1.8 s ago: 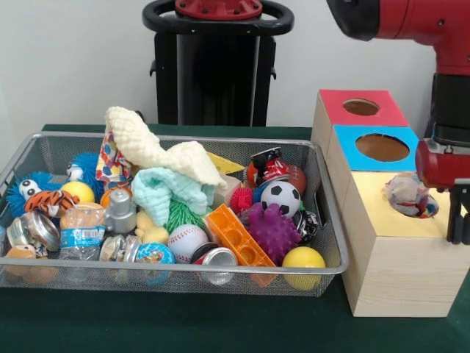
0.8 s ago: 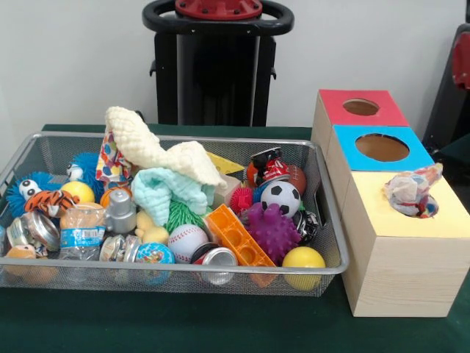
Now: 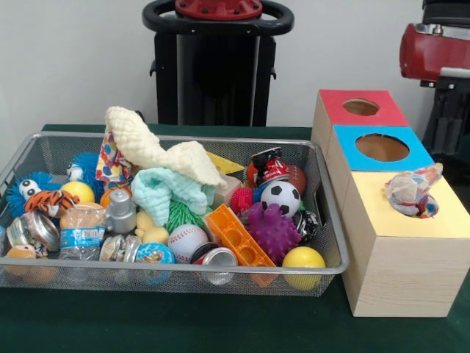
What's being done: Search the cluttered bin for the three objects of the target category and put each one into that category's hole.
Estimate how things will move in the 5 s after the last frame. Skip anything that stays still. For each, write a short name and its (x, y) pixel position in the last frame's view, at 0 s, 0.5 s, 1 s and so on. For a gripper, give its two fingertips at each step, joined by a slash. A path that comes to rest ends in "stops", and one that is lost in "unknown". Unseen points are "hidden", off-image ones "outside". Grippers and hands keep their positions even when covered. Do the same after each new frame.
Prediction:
gripper: (436, 148)/(436, 148) (405, 141)/(405, 141) (382, 145)/(382, 145) (384, 150)/(384, 150) (395, 155)/(395, 155) (394, 170)/(394, 170) (401, 181)/(401, 181) (425, 196)/(425, 196) (424, 205)/(424, 205) (382, 171)/(382, 171) (279, 103)/(279, 103)

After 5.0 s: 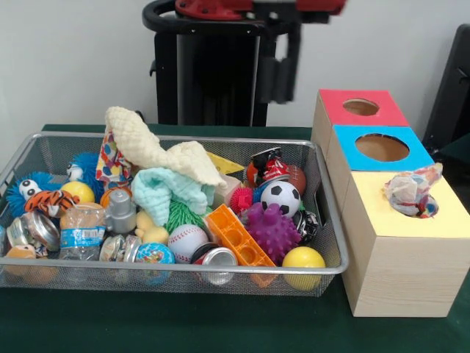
gripper: (261, 96)/(261, 96) (160, 83)/(160, 83) (162, 117)/(162, 117) (162, 129)/(162, 129) (135, 108)/(135, 108) (154, 120)/(154, 120) (177, 129)/(177, 129) (139, 111)/(139, 111) (95, 113)/(95, 113) (106, 134)/(106, 134) (126, 154)/(126, 154)

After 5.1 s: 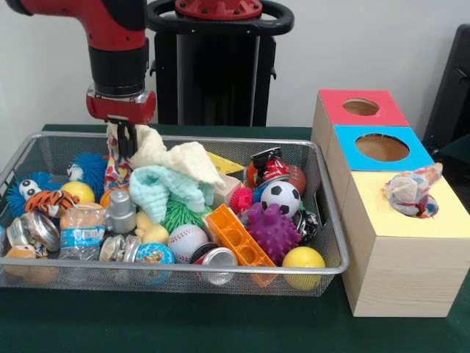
gripper: (127, 155)/(127, 155) (123, 156)/(123, 156) (111, 150)/(111, 150) (117, 151)/(115, 150) (126, 155)/(101, 151) (126, 157)/(101, 153) (130, 157)/(105, 152) (117, 152)/(94, 145) (101, 155)/(80, 146) (108, 163)/(88, 155) (122, 165)/(103, 157)

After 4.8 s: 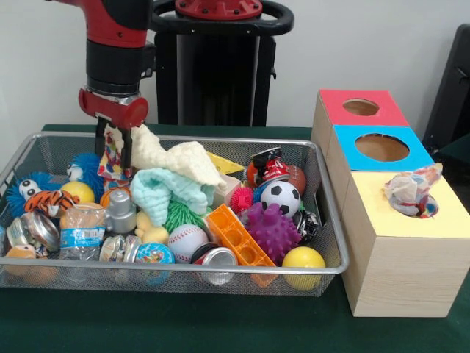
polka-dot paper sheet: (116, 160) (117, 165) (119, 168) (119, 168) (106, 149) (78, 96) (122, 67) (230, 64) (337, 61) (408, 82) (376, 137)
pale yellow cloth: (164, 154) (164, 156) (164, 156) (164, 156) (161, 150) (156, 160) stops
gripper: (119, 164)/(100, 156) (125, 166)/(106, 158) (117, 163)/(115, 162) (116, 162)/(116, 162) (85, 122)/(85, 122) (45, 45)/(45, 45) (109, 2)/(109, 2) outside outside (416, 8)/(416, 8) (382, 76)/(382, 76)

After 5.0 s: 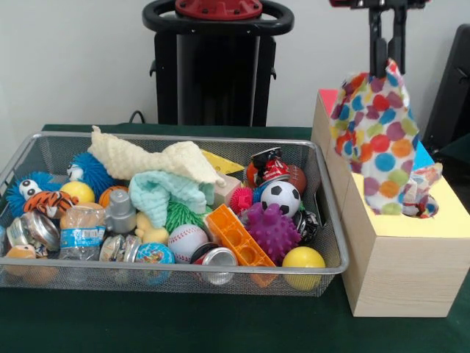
polka-dot paper sheet: (376, 137) (354, 172) (365, 174) (380, 161) (404, 155) (379, 173) (358, 187) (378, 182) (394, 174) (372, 188) (387, 189)
gripper: (382, 76)/(382, 76) (355, 123)/(355, 123) (371, 124)/(371, 124) (386, 103)/(386, 103) (422, 98)/(422, 98) (395, 124)/(395, 124) (357, 151)/(357, 151) (396, 160)/(396, 160) (420, 158)/(420, 158) (386, 184)/(386, 184) (391, 197)/(391, 197)

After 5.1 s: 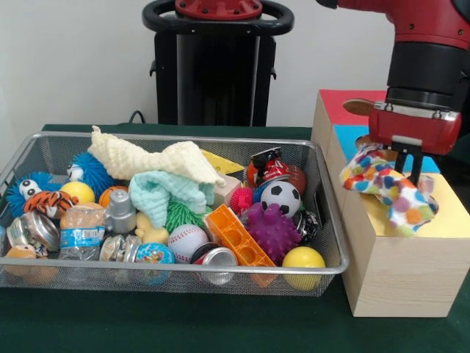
polka-dot paper sheet: (390, 189) (397, 188) (396, 193) (409, 199) (408, 197) (404, 195) (402, 193) (390, 190) stops
gripper: (396, 198)/(396, 198) (421, 196)/(421, 196) (410, 210)/(410, 210) (396, 223)/(396, 223) (394, 217)/(394, 217) (393, 211)/(393, 211) (394, 208)/(394, 208) (403, 192)/(403, 192) (405, 189)/(405, 189) (403, 188)/(403, 188) (402, 184)/(402, 184)

